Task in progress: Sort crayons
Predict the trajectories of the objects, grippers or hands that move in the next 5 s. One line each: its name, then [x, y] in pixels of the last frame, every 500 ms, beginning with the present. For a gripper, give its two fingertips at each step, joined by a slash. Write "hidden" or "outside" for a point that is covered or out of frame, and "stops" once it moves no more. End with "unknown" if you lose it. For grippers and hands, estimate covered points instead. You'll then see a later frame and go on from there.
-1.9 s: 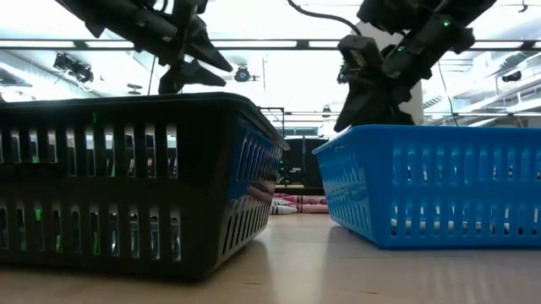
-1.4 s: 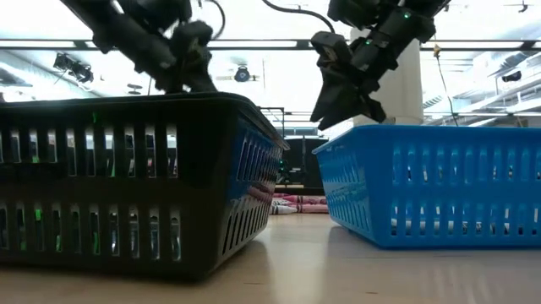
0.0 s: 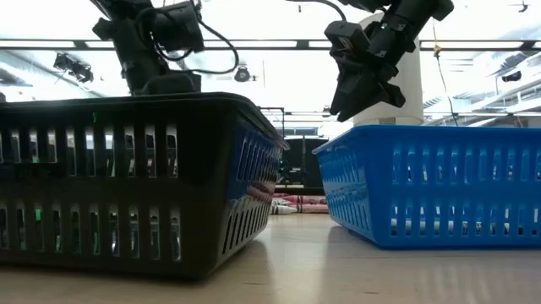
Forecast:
white marker: hidden hidden hidden hidden hidden hidden hidden [191, 68] [174, 102] [147, 159] [119, 216]
robot's left gripper: [171, 153]/[177, 151] [171, 139]/[177, 135] [170, 141]/[176, 133] [157, 174]/[166, 169] [150, 195]/[158, 195] [144, 207]/[146, 207] [168, 182]/[169, 182] [191, 102]/[191, 101] [108, 64]/[106, 61] [82, 133]/[74, 123] [157, 110]/[145, 84]
robot's right gripper: [332, 115]/[339, 121] [337, 122]/[344, 128] [330, 116]/[337, 123] [323, 111]/[330, 118] [317, 105]/[324, 113] [315, 102]/[321, 110] [331, 109]/[338, 116] [404, 115]/[412, 118] [409, 109]/[416, 113] [400, 106]/[408, 110] [391, 104]/[399, 109]

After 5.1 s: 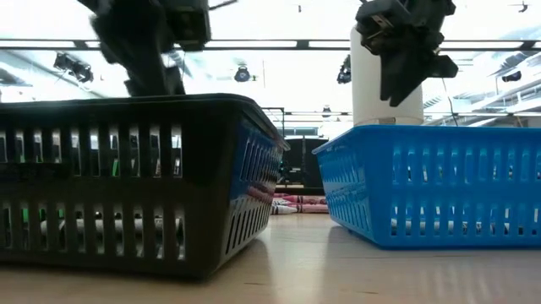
white marker: hidden hidden hidden hidden hidden hidden hidden hidden hidden [134, 58] [134, 197]
robot's left gripper: [175, 120]/[167, 100] [229, 143]/[230, 135] [183, 166]/[187, 162] [113, 166]/[118, 169] [67, 188]/[75, 192] [81, 198]/[87, 198] [106, 196]/[106, 196] [157, 145]/[157, 145] [158, 76]/[158, 76] [165, 57]/[164, 56] [187, 82]/[173, 37]
robot's right gripper: [383, 102]/[391, 107] [371, 101]/[380, 105] [374, 103]/[382, 107] [361, 99]/[369, 103] [355, 94]/[362, 99] [347, 88]/[354, 95] [347, 88]/[354, 94] [351, 88]/[358, 94] [359, 83]/[365, 89] [364, 85]/[370, 91] [366, 85]/[372, 92]

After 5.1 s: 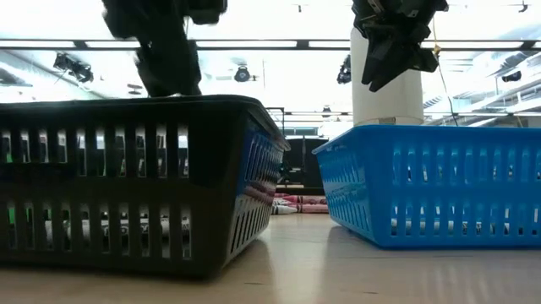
white marker: [117, 230] [117, 230] [117, 230] [117, 230] [121, 229] [128, 227] stops
pink crayon: hidden hidden hidden hidden hidden hidden hidden [290, 111] [321, 78] hidden hidden
robot's left gripper: [199, 102]/[191, 73] [221, 165]/[220, 161] [249, 165]/[253, 163] [262, 177]/[265, 177] [262, 194]/[265, 195] [260, 197]/[260, 197] [261, 167]/[261, 167] [288, 118]/[288, 118] [325, 42]/[325, 41] outside outside
robot's right gripper: [364, 85]/[371, 91] [359, 83]/[366, 89] [350, 80]/[357, 86] [345, 80]/[352, 86] [344, 80]/[352, 86] [343, 79]/[351, 86] [349, 81]/[357, 88] [359, 57]/[366, 63] outside/[351, 13] outside outside

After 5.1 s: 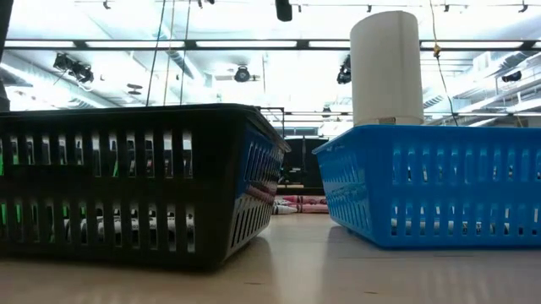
robot's left gripper: outside outside [303, 68]/[310, 49] [296, 76]/[305, 57] [289, 84]/[295, 68] [238, 153]/[239, 143] [238, 180]/[237, 177] [244, 199]/[245, 199] [250, 193]/[251, 191] [244, 205]/[244, 206] [234, 207]/[234, 208]
robot's right gripper: outside outside [375, 10]/[377, 14] outside outside [539, 76]/outside [405, 85]/[413, 95] [391, 80]/[399, 90] [391, 80]/[400, 90] [388, 77]/[396, 87] [385, 73]/[393, 84]

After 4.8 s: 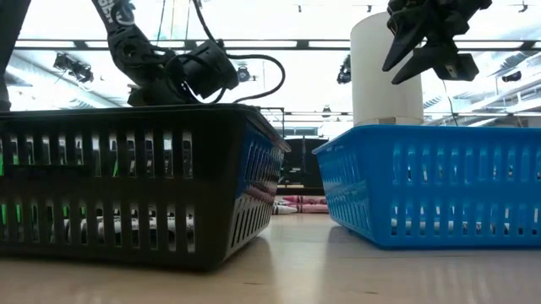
robot's left gripper: [238, 208]/[239, 208] [235, 193]/[234, 193] [245, 189]/[244, 190] [241, 201]/[240, 203] [235, 205]/[234, 206] [231, 201]/[231, 201] [246, 127]/[246, 127] [227, 83]/[227, 82] [176, 71]/[176, 69] [255, 95]/[255, 93] [413, 124]/[414, 122]
robot's right gripper: [384, 73]/[392, 84] [383, 71]/[391, 82] [376, 66]/[384, 78] [370, 60]/[377, 72] [370, 60]/[377, 72] [370, 58]/[376, 71] [368, 57]/[374, 70] [361, 54]/[368, 66] [359, 52]/[365, 64] [353, 48]/[360, 60] [356, 52]/[363, 64]

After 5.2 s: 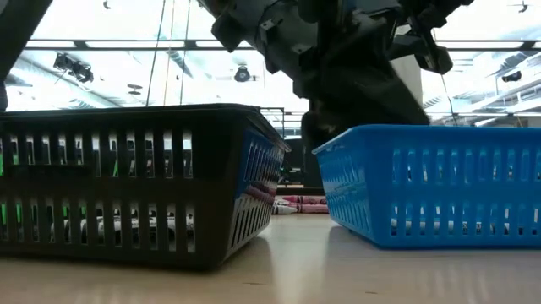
white marker: hidden hidden hidden [445, 224] [445, 224] [445, 224] [445, 224] [445, 224] [454, 225] [461, 226] [461, 226]
white marker: hidden hidden hidden hidden hidden [251, 155] [300, 125] hidden [440, 214] stops
robot's left gripper: [416, 136]/[422, 125] [324, 124]/[329, 108] [236, 190]/[241, 187] [236, 195]/[243, 194] [231, 213]/[235, 214] [248, 192]/[248, 191] [320, 113]/[320, 111] [429, 110]/[432, 106] [355, 140]/[362, 130] [281, 189]/[279, 191] [309, 176]/[309, 177]

